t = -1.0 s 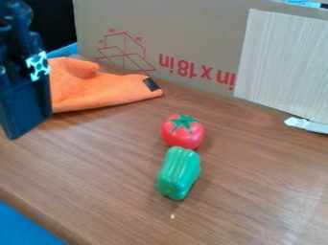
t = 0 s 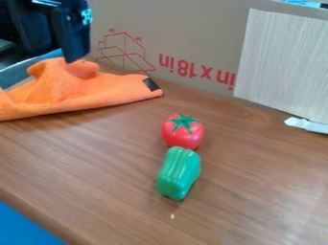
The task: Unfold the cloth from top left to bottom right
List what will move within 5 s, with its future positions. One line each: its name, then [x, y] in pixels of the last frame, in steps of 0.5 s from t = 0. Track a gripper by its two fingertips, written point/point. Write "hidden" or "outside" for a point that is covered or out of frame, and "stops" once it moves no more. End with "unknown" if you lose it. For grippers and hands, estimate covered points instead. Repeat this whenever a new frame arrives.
black robot gripper: [78, 58]/[40, 51] [60, 33]/[32, 28] [57, 17]/[31, 14] [53, 30]/[31, 23] [51, 37]/[34, 26] [53, 41]/[37, 31] [61, 62]/[45, 51] [68, 65]/[54, 56] [65, 64]/[57, 60] [70, 67]/[53, 57] [65, 66]/[48, 55]

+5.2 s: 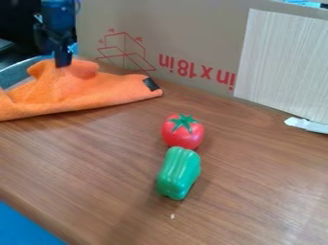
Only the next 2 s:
orange cloth: [71, 91] [71, 91] [72, 90] [75, 105] [78, 121]
black robot gripper: [63, 66]/[46, 54] [63, 69]/[50, 60] [61, 64]/[56, 61] [71, 104]/[66, 100] [81, 143]/[75, 140]

